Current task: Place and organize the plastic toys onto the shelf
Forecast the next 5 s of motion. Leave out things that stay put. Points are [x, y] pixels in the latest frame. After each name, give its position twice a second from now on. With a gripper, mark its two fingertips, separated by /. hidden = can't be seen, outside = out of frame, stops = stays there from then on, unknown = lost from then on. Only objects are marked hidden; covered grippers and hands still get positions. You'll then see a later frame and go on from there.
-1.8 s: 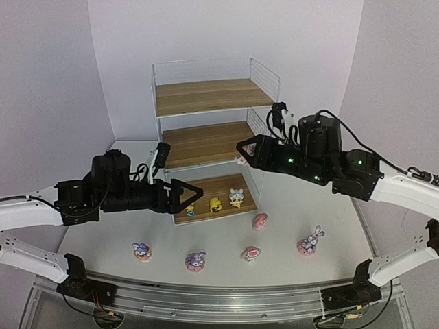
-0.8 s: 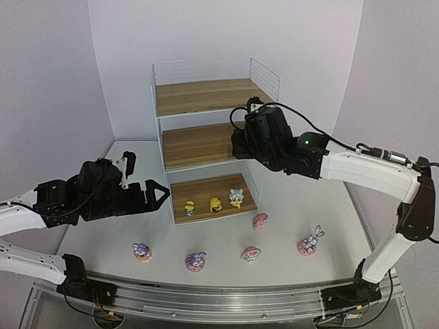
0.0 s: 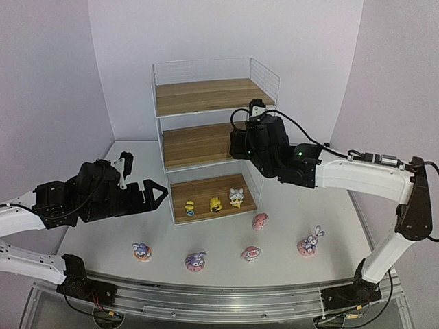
robot's right gripper: [234, 135]/[251, 137] [232, 137]/[250, 139] [234, 138]/[251, 138] [234, 137]/[253, 138] [232, 137]/[255, 138] [227, 138]/[258, 140] [228, 140]/[258, 142] [214, 154]/[243, 155] [211, 149]/[240, 150] [208, 151]/[237, 151] [205, 149]/[234, 149]

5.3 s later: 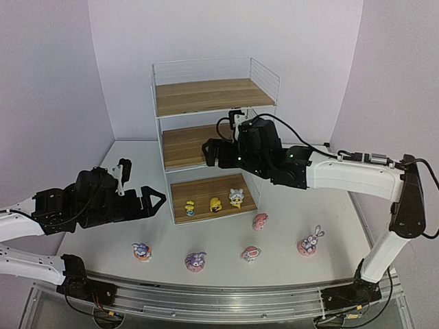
pink hooded figurine with blue bows: [251, 254] [251, 254] [251, 254] hidden hidden hidden [237, 247] [232, 246] [218, 231] [215, 227] [213, 225]
robot's left gripper: [140, 204]/[164, 198] [139, 203]/[163, 197] [144, 208]/[167, 203] [147, 212]/[171, 209] [149, 213]/[172, 211] [150, 214]/[174, 213] [176, 220]/[190, 226] [209, 236]/[198, 248] [215, 235]/[205, 243] [216, 233]/[209, 237] [214, 233]/[209, 236]
robot's right gripper: [204, 148]/[233, 148] [219, 157]/[245, 156] [245, 233]/[268, 227] [241, 266]/[261, 249] [243, 267]/[254, 244] [245, 260]/[249, 250] [238, 263]/[240, 252] [231, 253]/[224, 239] [217, 239]/[212, 225] [211, 236]/[207, 221] [211, 240]/[203, 214]

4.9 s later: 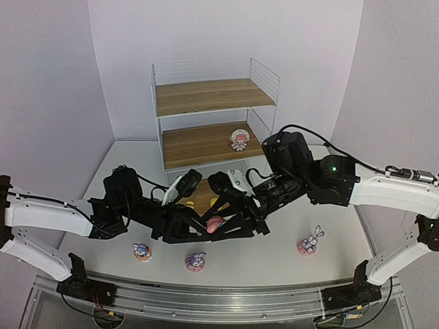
pink hooded figurine with blue bows: [213, 225] [213, 221] [206, 195] [205, 192] [205, 190] [207, 188] [209, 185] [219, 178] [219, 166] hidden hidden
robot's left gripper: [214, 233]/[209, 236] [215, 227]/[211, 231] [205, 199]/[204, 204] [205, 198]/[205, 202] [205, 196]/[206, 200] [206, 194]/[207, 197] [206, 191]/[207, 195] [204, 192]/[210, 199] [169, 187]/[182, 187] [146, 195]/[164, 190] [143, 196]/[162, 192]
robot's right gripper: [210, 236]/[205, 220] [212, 230]/[209, 194] [221, 206]/[226, 184] [201, 196]/[210, 183] [200, 191]/[208, 182] [200, 189]/[208, 182] [201, 185]/[207, 181] [211, 173]/[220, 169] [211, 162]/[227, 157] [203, 153]/[221, 148] [200, 151]/[218, 145]

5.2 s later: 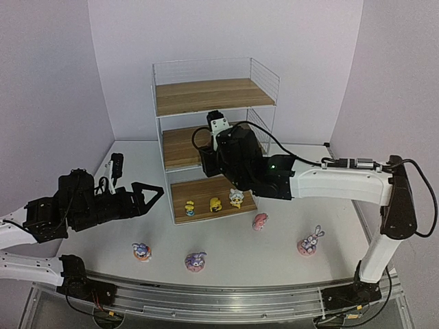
pink hooded figurine with blue bows: hidden hidden [215, 147] [215, 146] [213, 146] [213, 146] [213, 146] hidden [226, 231] [234, 229] [238, 223]
robot's right gripper: [202, 149]/[220, 144] [204, 148]/[222, 144] [205, 145]/[223, 142] [207, 140]/[226, 137] [206, 141]/[224, 138] [205, 141]/[223, 139] [205, 141]/[223, 139] [204, 141]/[225, 139] [205, 142]/[223, 140] [197, 149]/[217, 145] [207, 169]/[232, 157]

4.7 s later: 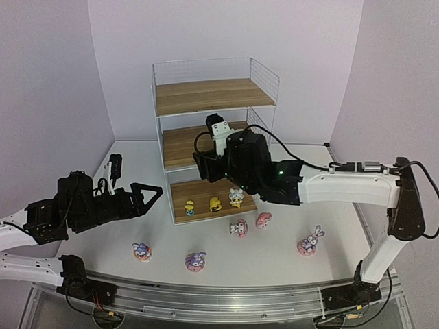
pink hooded figurine with blue bows: [239, 228] [238, 223] [238, 223] hidden hidden [227, 225] [218, 222] [207, 218] [198, 214] [191, 204] [188, 189]
robot's left gripper: [142, 196]/[161, 191] [143, 198]/[161, 194] [150, 205]/[168, 200] [151, 207]/[169, 202] [151, 212]/[168, 207] [152, 212]/[169, 207] [163, 219]/[179, 218] [196, 226]/[195, 230] [205, 227]/[203, 229] [199, 209]/[202, 210] [192, 199]/[198, 203]
robot's right gripper: [195, 155]/[218, 147] [225, 208]/[248, 197] [238, 225]/[261, 230] [237, 218]/[258, 228] [234, 219]/[250, 227] [234, 217]/[235, 217] [228, 224]/[229, 224] [205, 203]/[205, 202] [191, 194]/[191, 193] [192, 199]/[206, 182] [204, 178]/[227, 179]

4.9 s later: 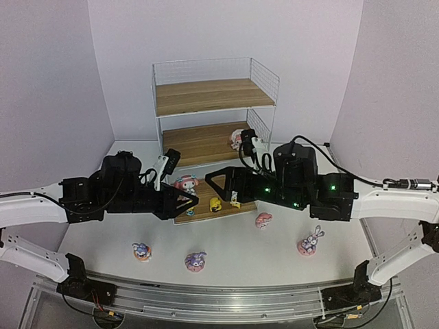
pink hooded figurine with blue bows: [186, 187] [192, 193] [197, 194] [201, 193] [208, 182] [209, 155] [210, 146] stops
robot's left gripper: [190, 198]/[196, 201] [196, 201]/[203, 206] [199, 206]/[205, 211] [200, 203]/[206, 208] [177, 187]/[200, 200] [146, 189]/[165, 194] [146, 194]/[168, 197] stops
robot's right gripper: [207, 178]/[229, 177] [191, 187]/[214, 187] [186, 192]/[203, 191] [191, 189]/[205, 189] [199, 181]/[214, 178] [202, 146]/[216, 143] [203, 141]/[216, 137] [201, 147]/[213, 142] [201, 146]/[214, 141] stops

